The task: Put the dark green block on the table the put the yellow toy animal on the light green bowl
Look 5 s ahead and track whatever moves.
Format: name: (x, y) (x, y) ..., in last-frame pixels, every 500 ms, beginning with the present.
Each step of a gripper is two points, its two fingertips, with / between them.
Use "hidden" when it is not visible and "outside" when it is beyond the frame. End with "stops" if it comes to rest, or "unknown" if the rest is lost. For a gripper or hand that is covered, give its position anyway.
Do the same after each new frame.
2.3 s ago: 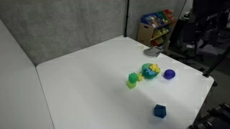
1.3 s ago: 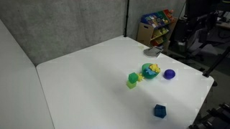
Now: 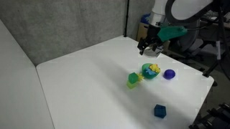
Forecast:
dark green block: (133, 78) (133, 78) (133, 78) (133, 78) (133, 78) (133, 78) (133, 77) (132, 76) (133, 80) (140, 89) (145, 95)
gripper: (154, 51)/(142, 54) (148, 60)/(139, 64) (148, 64)/(138, 68) (144, 70)/(135, 74) (140, 72)/(131, 77) (138, 74)/(129, 79) (137, 76)/(130, 80) (135, 74)/(130, 77) (136, 78)/(131, 81) (143, 87)/(138, 90) (148, 93)/(143, 96)

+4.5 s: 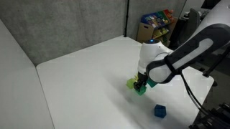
dark green block: (141, 90) (145, 94) (149, 91) (152, 80) (154, 71) (155, 70) (157, 75) (159, 82) (161, 85) stops
gripper: (143, 87)/(139, 91) (148, 93)/(143, 97) (151, 92)/(146, 95) (155, 79)/(150, 81) (157, 68)/(152, 70) (157, 68)/(152, 70) (160, 74)/(154, 75) (162, 82)/(157, 84) (166, 82)/(158, 85) (166, 73)/(156, 75) (164, 65)/(154, 67)

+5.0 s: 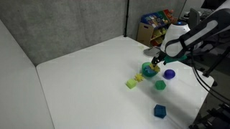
yellow toy animal: (155, 67) (155, 67) (155, 67) (155, 67) (155, 67) (154, 64) (145, 68) (139, 74) (137, 76) (135, 78) (134, 80)
gripper: (164, 65)/(154, 67) (163, 64)/(153, 66) (161, 65)/(151, 67) (159, 66)/(152, 68) (158, 66)/(152, 68) (156, 62)/(150, 63) (146, 67)/(140, 68) (140, 72)/(134, 74) (136, 73)/(130, 75) (134, 76)/(128, 78) (134, 78)/(128, 80)

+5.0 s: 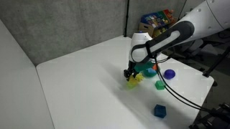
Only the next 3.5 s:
yellow toy animal: (134, 80) (134, 80) (135, 80) (136, 81) (137, 82) (138, 90) (139, 97) (139, 96)
gripper: (134, 78)/(128, 80) (134, 79)/(128, 81) (134, 78)/(129, 80) (137, 79)/(131, 81) (137, 78)/(131, 81) (138, 76)/(129, 79) (137, 70)/(128, 73) (146, 65)/(137, 69)

